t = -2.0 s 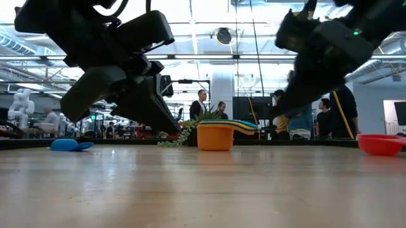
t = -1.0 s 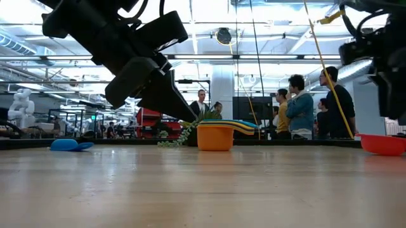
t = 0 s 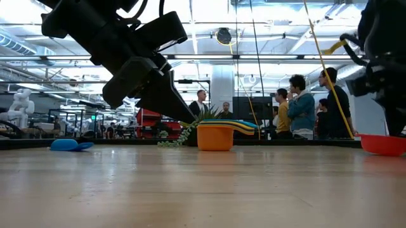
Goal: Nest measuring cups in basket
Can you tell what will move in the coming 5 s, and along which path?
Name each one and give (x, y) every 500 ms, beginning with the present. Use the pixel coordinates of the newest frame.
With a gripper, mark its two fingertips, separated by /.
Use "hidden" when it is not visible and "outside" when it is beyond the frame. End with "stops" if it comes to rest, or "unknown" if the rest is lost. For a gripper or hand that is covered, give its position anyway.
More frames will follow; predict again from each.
red measuring cup: (386, 144) (387, 145) (386, 142) (372, 134) (328, 113) (302, 95) (286, 84) (285, 84) (282, 87) stops
robot's left gripper: (192, 118)/(192, 120) (192, 119)/(192, 120) (191, 118)/(191, 119) (193, 116)/(193, 117) (215, 55)/(217, 53) (226, 31)/(227, 24) (242, 51)/(246, 48) (250, 55)/(254, 51) (255, 54)/(257, 51) (254, 58)/(254, 57) (252, 60)/(254, 58)
robot's right gripper: outside/(396, 130) outside/(403, 139) outside (400, 153)/(400, 152) (330, 133)/(330, 133) (287, 106)/(287, 106) (281, 102)/(281, 102) (280, 102)/(280, 102) (277, 105)/(277, 105) stops

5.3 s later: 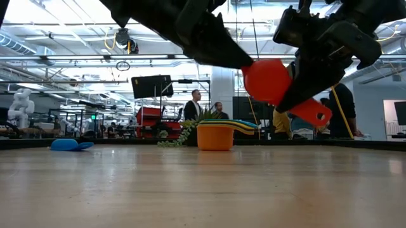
red measuring cup: (281, 89) (277, 87) (277, 85) (276, 85) (274, 85) (273, 83) (271, 81) (271, 80) (274, 76) (265, 63) (227, 44)
robot's left gripper: (247, 68)/(249, 66) (239, 73)/(240, 71) (236, 75)/(237, 72) (234, 75)/(234, 72) (231, 62)/(232, 59) (237, 58)/(238, 54) (234, 63)/(234, 60) (233, 62)/(233, 61) (237, 56)/(237, 56) (236, 46)/(236, 46) (188, 33)/(188, 33)
robot's right gripper: (278, 106)/(278, 106) (278, 106)/(278, 106) (276, 104)/(276, 104) (276, 105)/(276, 105) (276, 104)/(276, 104) (273, 101)/(273, 101) (270, 99)/(270, 99) (270, 98)/(270, 98) (267, 95)/(266, 97) (273, 86)/(268, 93) (273, 60)/(267, 71)

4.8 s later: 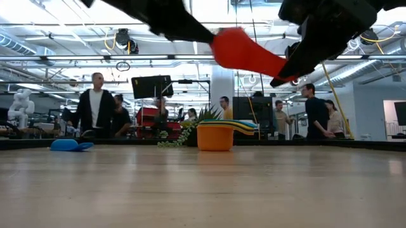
red measuring cup: (249, 56) (194, 25) (187, 4) (187, 1) (187, 1) (189, 5) (206, 13) (219, 21) (227, 43) (228, 75) (223, 86)
robot's left gripper: (214, 39)/(214, 39) (165, 22)/(165, 22) (156, 4)/(156, 4) (156, 1)/(156, 1) (156, 1)/(156, 1) (156, 6)/(156, 3) (155, 26)/(157, 17) (156, 40)/(159, 33) (155, 56)/(159, 50) stops
robot's right gripper: (279, 75)/(272, 84) (251, 43)/(253, 51) outside/(232, 3) outside outside outside (237, 5)/(237, 5) outside (255, 19)/(255, 19) (246, 53)/(246, 53) (242, 68)/(242, 68)

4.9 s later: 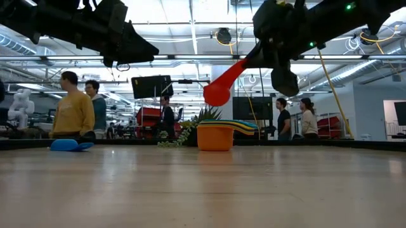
red measuring cup: (223, 85) (224, 90) (223, 94) (222, 99) (222, 104) (222, 105) (223, 106) (223, 106) (222, 106) (221, 109) (222, 117)
robot's right gripper: (243, 65)/(243, 65) (243, 74)/(243, 74) (246, 76)/(246, 76) (245, 80)/(245, 80) (245, 87)/(245, 87) (245, 87)/(245, 86) (246, 93)/(246, 86) (246, 93)/(246, 87) (246, 89)/(246, 89) (249, 95)/(248, 92) (249, 104)/(247, 92)

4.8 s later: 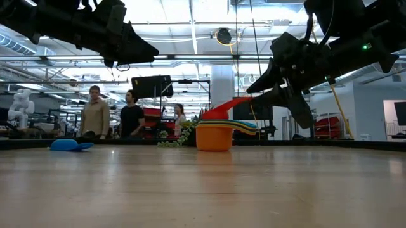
red measuring cup: (221, 112) (222, 125) stops
small blue measuring cup: (70, 145) (70, 145) (70, 145) (70, 145) (70, 145) (70, 145) (70, 145) hidden hidden (72, 144) (81, 138)
robot's left gripper: (155, 59)/(159, 54) (155, 60)/(158, 55) (155, 65)/(158, 60) (147, 75)/(149, 70) (94, 111)/(94, 110) (70, 133)/(68, 138) (91, 128)/(87, 144) (89, 138)/(90, 152) (83, 142)/(85, 150) (91, 146)/(91, 147) (98, 128)/(98, 129)
robot's right gripper: (249, 102)/(248, 92) (259, 105)/(256, 95) (262, 83)/(260, 78) (245, 52)/(247, 55) (246, 47)/(246, 51) (248, 51)/(248, 52) (251, 56)/(250, 57) stops

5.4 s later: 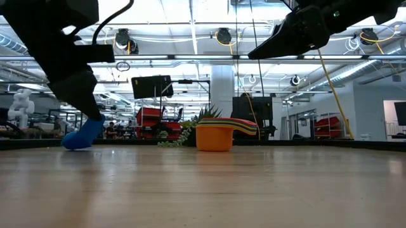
small blue measuring cup: (84, 135) (104, 133) (123, 127) (140, 111) (157, 93) (174, 73) (187, 46) (199, 19) (203, 1) hidden hidden
robot's left gripper: (99, 120)/(99, 120) (114, 118)/(114, 118) (131, 105)/(131, 105) (143, 78)/(143, 78) (155, 57)/(155, 56) (164, 32)/(164, 31) (170, 24)/(168, 16) (168, 2)/outside outside outside outside
robot's right gripper: (251, 56)/(249, 56) (223, 62)/(225, 62) (185, 80)/(190, 77) (179, 74)/(184, 73) (165, 36)/(174, 47) (169, 49)/(174, 55) (171, 46)/(171, 46) (212, 2)/(212, 2) outside outside outside

